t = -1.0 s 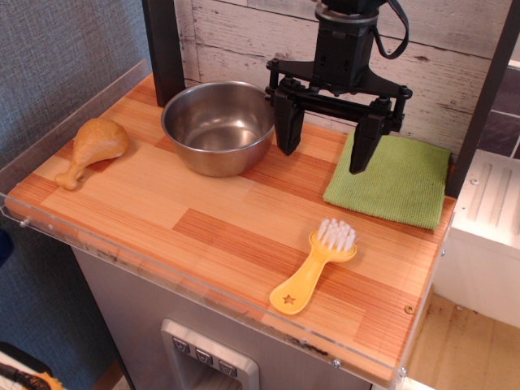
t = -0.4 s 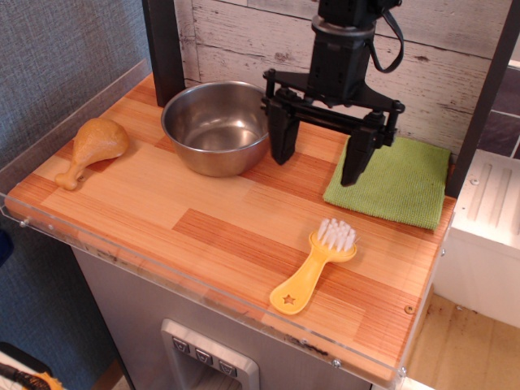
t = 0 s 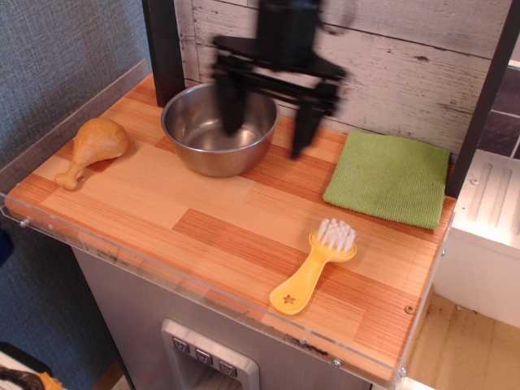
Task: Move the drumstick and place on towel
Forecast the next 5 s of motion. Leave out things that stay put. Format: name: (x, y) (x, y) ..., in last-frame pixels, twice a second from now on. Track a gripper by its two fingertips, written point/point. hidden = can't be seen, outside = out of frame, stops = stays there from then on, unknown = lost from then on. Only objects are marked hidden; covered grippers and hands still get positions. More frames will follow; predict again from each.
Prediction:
toy chicken drumstick: (96, 148) (96, 148) (96, 148) (96, 148) (96, 148) (93, 147) (70, 142) (90, 46) (245, 54) (381, 129) (419, 138)
black robot gripper: (231, 134)/(296, 156) (104, 136)/(160, 153) (47, 128)/(93, 147) (44, 154)/(88, 171) (34, 182)/(80, 196) (39, 187)/(66, 194) (42, 193)/(58, 197) (67, 104)/(86, 107) (215, 106)/(238, 110) (347, 178)/(369, 188) (387, 192)/(407, 201)

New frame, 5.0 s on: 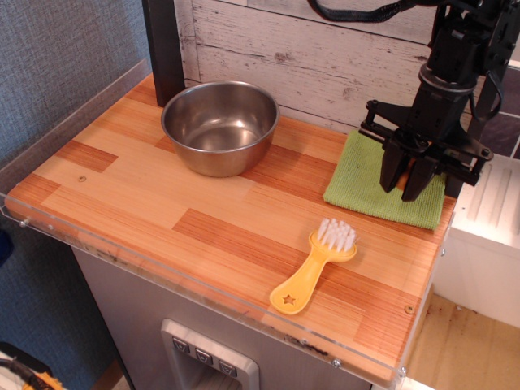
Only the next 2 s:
toy chicken drumstick: (419, 138) (393, 145) (361, 152) stops
black robot gripper: (387, 192)/(407, 201) (362, 183)/(387, 193) (336, 183)/(394, 202) (256, 151)/(319, 170) (207, 141)/(272, 164)

